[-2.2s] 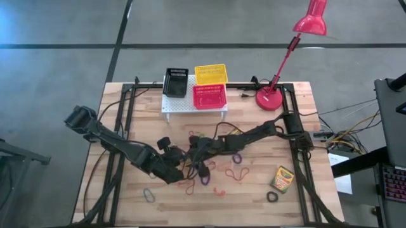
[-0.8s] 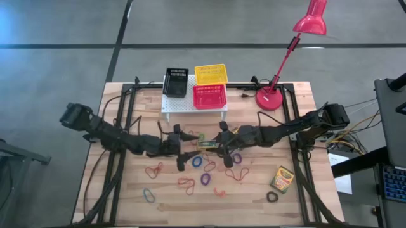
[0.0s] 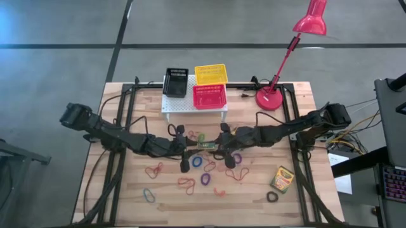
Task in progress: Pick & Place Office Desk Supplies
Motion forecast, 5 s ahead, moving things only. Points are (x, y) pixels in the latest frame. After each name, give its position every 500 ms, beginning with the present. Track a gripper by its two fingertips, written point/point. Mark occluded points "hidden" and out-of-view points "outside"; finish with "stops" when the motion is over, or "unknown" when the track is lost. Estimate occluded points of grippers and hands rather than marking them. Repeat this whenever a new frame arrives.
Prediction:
yellow and green crayon box: (206, 146) (191, 113) (184, 92) (180, 78) stops
robot's left gripper: (202, 145)/(203, 149) (190, 117)/(192, 122) (175, 71)/(177, 75) (176, 76)/(178, 80) (180, 83)/(181, 87) (178, 76)/(179, 80) (178, 71)/(179, 75) (177, 72)/(179, 75) (174, 67)/(178, 76) (174, 67)/(177, 75) (169, 66)/(173, 76)
robot's right gripper: (210, 152)/(209, 145) (222, 150)/(221, 141) stops

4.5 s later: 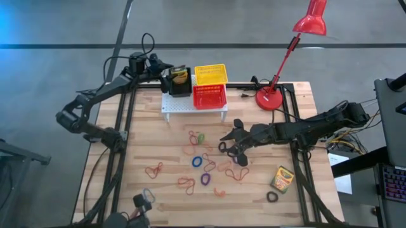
purple hair tie: (237, 158) (237, 158) (237, 158) hidden hidden (229, 137) (218, 92) (212, 78) (209, 81) stops
robot's left gripper: (174, 67)/(177, 75) (169, 66)/(173, 76) (178, 97)/(180, 108) (182, 148)/(185, 158) (190, 151)/(193, 159) (192, 147)/(195, 155) stops
robot's right gripper: (221, 150)/(220, 141) (221, 150)/(221, 141) (233, 150)/(234, 142) (237, 162)/(237, 154) (236, 164)/(236, 160) (229, 153)/(229, 153) (215, 92)/(215, 91) (212, 77)/(213, 76) (217, 82)/(219, 77) (233, 122)/(233, 116) (244, 164)/(242, 157)

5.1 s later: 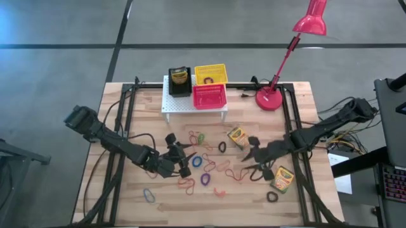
red rubber band: (237, 174) (237, 174) (237, 174) (237, 175) (232, 164) (221, 137) (210, 109) (206, 98) stops
robot's right gripper: (244, 168)/(242, 163) (244, 183)/(240, 175) (241, 183)/(239, 179) (242, 179)/(242, 179) (233, 168)/(233, 168) (218, 128)/(218, 128) (205, 97)/(205, 97) (207, 95)/(207, 94) (219, 100)/(220, 93) (237, 133)/(237, 128) (240, 155)/(240, 151)

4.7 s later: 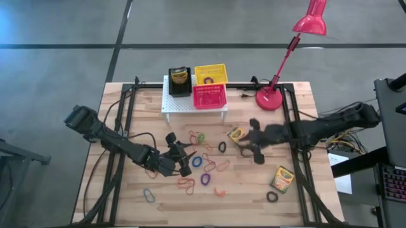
black hair tie: (222, 147) (222, 147) (222, 147) (222, 147) (222, 149) (220, 135) (211, 90) (208, 78) stops
robot's left gripper: (194, 144)/(197, 151) (194, 144)/(197, 151) (198, 146)/(201, 153) (201, 148)/(204, 155) (201, 148)/(204, 155) (202, 148)/(204, 155) (202, 148)/(204, 154) (202, 148)/(204, 154) (202, 148)/(204, 154) (204, 154)/(206, 159) (207, 156)/(207, 156)
robot's right gripper: (238, 147)/(238, 142) (240, 152)/(240, 148) (236, 148)/(236, 138) (223, 154)/(222, 146) (224, 154)/(224, 154) (220, 142)/(220, 142) (209, 85)/(209, 85) (207, 80)/(209, 78) (220, 87)/(221, 81) (248, 117)/(250, 113) (248, 126)/(249, 125)

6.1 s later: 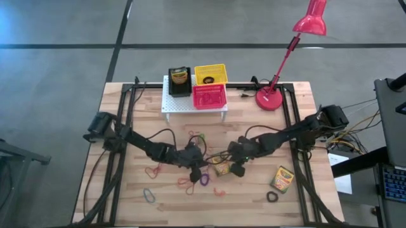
yellow and green crayon box: (221, 165) (221, 165) (221, 158) (221, 152) (221, 153) (221, 155) (221, 155) (221, 152) stops
robot's left gripper: (208, 164)/(208, 164) (212, 162)/(212, 162) (213, 155)/(213, 155) (214, 151)/(214, 151) (214, 152)/(214, 152) (215, 154)/(215, 154) (215, 155)/(215, 155) (213, 152)/(214, 152) (208, 152)/(209, 155) (214, 144)/(215, 150) (215, 146)/(215, 148)
robot's right gripper: (230, 160)/(230, 160) (227, 159)/(227, 158) (226, 153)/(226, 153) (227, 148)/(227, 148) stops

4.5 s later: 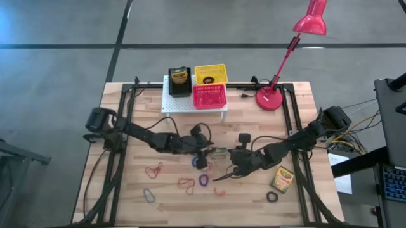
yellow and green crayon box: (219, 153) (219, 153) (218, 146) (196, 108) (184, 86) (181, 82) stops
robot's left gripper: (214, 144)/(215, 150) (215, 146)/(215, 148) (214, 143)/(214, 144) (190, 107)/(190, 107) (176, 77)/(176, 77) (176, 76)/(176, 76) (174, 74)/(174, 75) (170, 69)/(173, 75) (176, 78)/(178, 85) (191, 122)/(191, 129) (187, 143)/(188, 149)
robot's right gripper: (228, 150)/(228, 150) (228, 150)/(228, 150) (228, 150)/(228, 150) (228, 150)/(228, 150) (227, 150)/(227, 150) (227, 144)/(227, 144) (227, 142)/(227, 142) (227, 143)/(227, 143) (227, 142)/(227, 142) (232, 141)/(232, 140) (228, 151)/(230, 145)

